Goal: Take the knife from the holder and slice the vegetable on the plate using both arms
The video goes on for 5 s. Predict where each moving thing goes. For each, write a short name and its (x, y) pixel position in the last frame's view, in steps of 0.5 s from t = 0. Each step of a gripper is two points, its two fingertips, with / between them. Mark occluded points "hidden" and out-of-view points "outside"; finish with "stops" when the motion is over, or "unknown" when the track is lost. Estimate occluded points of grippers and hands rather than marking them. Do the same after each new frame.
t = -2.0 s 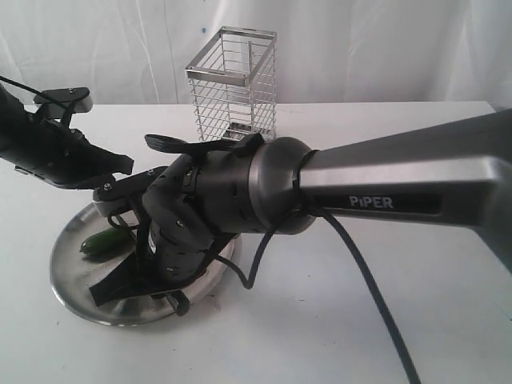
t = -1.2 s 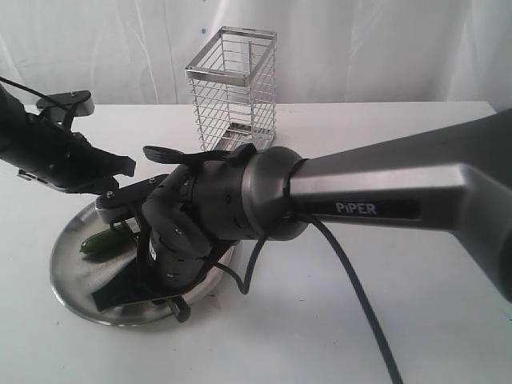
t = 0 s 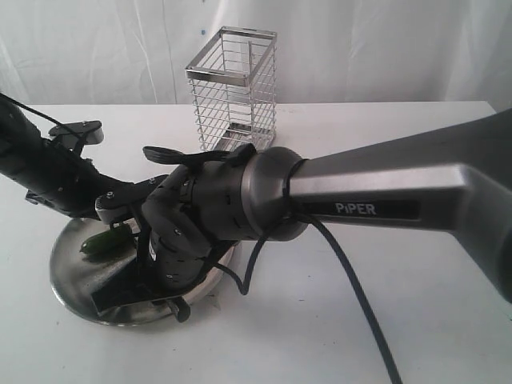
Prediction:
black knife: (153, 269) (153, 269) (154, 270) (154, 270) (156, 273) (164, 284) (158, 274) (153, 267) (155, 271) (158, 275) (160, 279)
robot's left gripper: (121, 216)/(123, 216) (120, 207)/(123, 207) (116, 202)/(119, 202) (102, 231)/(105, 230) (105, 232)/(107, 232) (105, 232)/(108, 231) (106, 233)/(108, 233) (106, 234)/(108, 234) (106, 235)/(109, 234) (108, 226)/(112, 225) (104, 222)/(118, 220)
robot's right gripper: (159, 290)/(173, 283) (159, 290)/(173, 283) (163, 293)/(177, 285) (163, 293)/(177, 285) (163, 293)/(177, 286) (176, 314)/(190, 305) (163, 302)/(177, 294) (152, 274)/(165, 266) (168, 290)/(181, 281) (177, 316)/(190, 306) (176, 319)/(189, 309)

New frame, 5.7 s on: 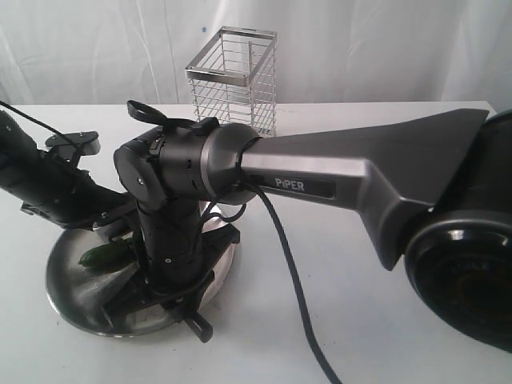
black knife: (163, 285) (164, 286) (168, 289) (181, 273) (178, 263) (181, 257) (182, 253) (181, 248) (192, 266) (173, 254) (167, 250)
cucumber slice: hidden hidden (137, 250) hidden (146, 220) (145, 216) (143, 211) hidden (146, 242) (144, 240) hidden
robot's left gripper: (112, 227)/(126, 225) (124, 232)/(130, 232) (122, 209)/(129, 209) (107, 194)/(115, 194) (111, 198)/(119, 197) (120, 197)/(128, 196) (130, 207)/(137, 205) (143, 209)/(150, 207) (112, 145)/(119, 142) (75, 152)/(83, 149) (47, 168)/(56, 165)
robot's right gripper: (175, 318)/(188, 309) (175, 318)/(188, 308) (183, 321)/(196, 311) (206, 300)/(217, 289) (175, 300)/(189, 292) (199, 280)/(211, 270) (197, 275)/(209, 266) (196, 272)/(209, 262) (210, 289)/(223, 279) (176, 261)/(188, 253) (177, 277)/(188, 268)

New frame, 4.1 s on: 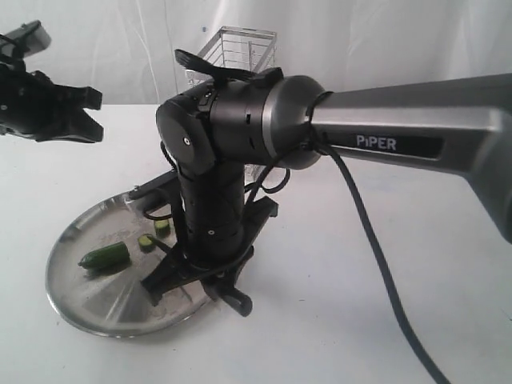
black knife: (195, 270) (168, 250) stops
robot's left gripper: (95, 135)/(102, 132) (67, 154)/(75, 151) (39, 170)/(48, 168) outside outside outside outside outside outside outside outside
robot's right gripper: (211, 293)/(223, 283) (178, 269)/(190, 261) (176, 276)/(187, 267) (134, 195)/(157, 183) (136, 193)/(136, 193) (250, 221)/(250, 221) (301, 177)/(301, 177) (486, 234)/(486, 234) (505, 308)/(505, 308) (503, 314)/(503, 314) (503, 314)/(503, 314)

